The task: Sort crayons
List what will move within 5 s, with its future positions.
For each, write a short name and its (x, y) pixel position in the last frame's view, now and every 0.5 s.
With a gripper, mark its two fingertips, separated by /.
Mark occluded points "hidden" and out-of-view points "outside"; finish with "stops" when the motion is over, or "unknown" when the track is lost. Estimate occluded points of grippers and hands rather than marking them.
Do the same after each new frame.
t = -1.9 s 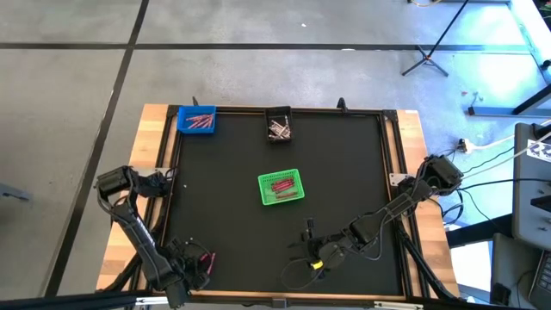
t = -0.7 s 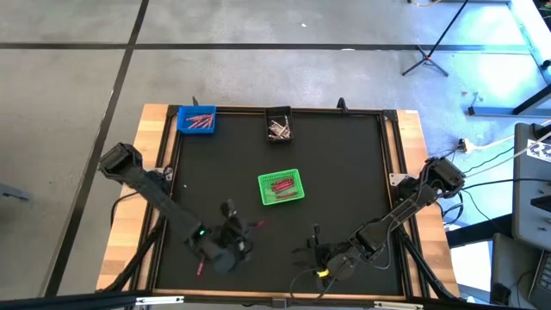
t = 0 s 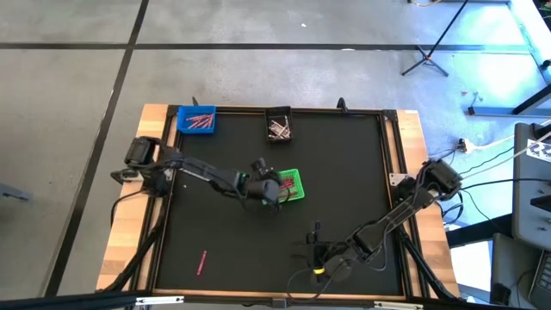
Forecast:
pink crayon: (201, 263) (201, 263) (201, 263) (201, 263) hidden hidden hidden hidden (264, 213) (270, 205) (278, 195)
left gripper: (279, 183)/(280, 187) (278, 181)/(279, 189) (257, 207)/(256, 218) (220, 251)/(212, 259) (207, 262)/(196, 264) (206, 263)/(198, 263) (205, 261)/(201, 261) (213, 250)/(209, 253) (253, 218)/(252, 222) (269, 201)/(269, 208) (279, 189)/(278, 198)
right gripper: (290, 244)/(290, 256) (290, 242)/(290, 255) (290, 245)/(290, 257) (288, 250)/(290, 262) (288, 251)/(290, 264) (288, 251)/(290, 264) (288, 251)/(290, 264) (288, 251)/(289, 264) (288, 247)/(289, 260) (286, 242)/(286, 253) (283, 237)/(282, 245)

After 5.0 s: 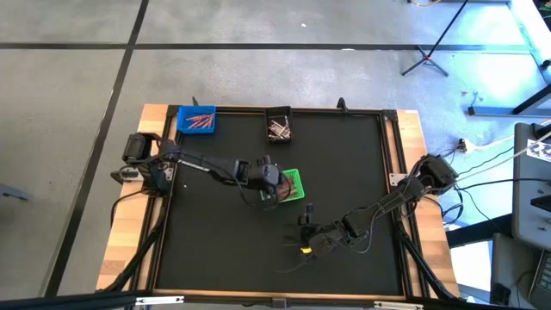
left gripper: (279, 189)/(278, 198) (263, 182)/(263, 189) (232, 182)/(231, 185) (226, 181)/(225, 183) (221, 180)/(221, 180) stops
right gripper: (283, 237)/(282, 245) (293, 225)/(293, 228) (301, 188)/(301, 189) (321, 177)/(321, 179) (338, 169)/(338, 171) (344, 172)/(344, 174) stops

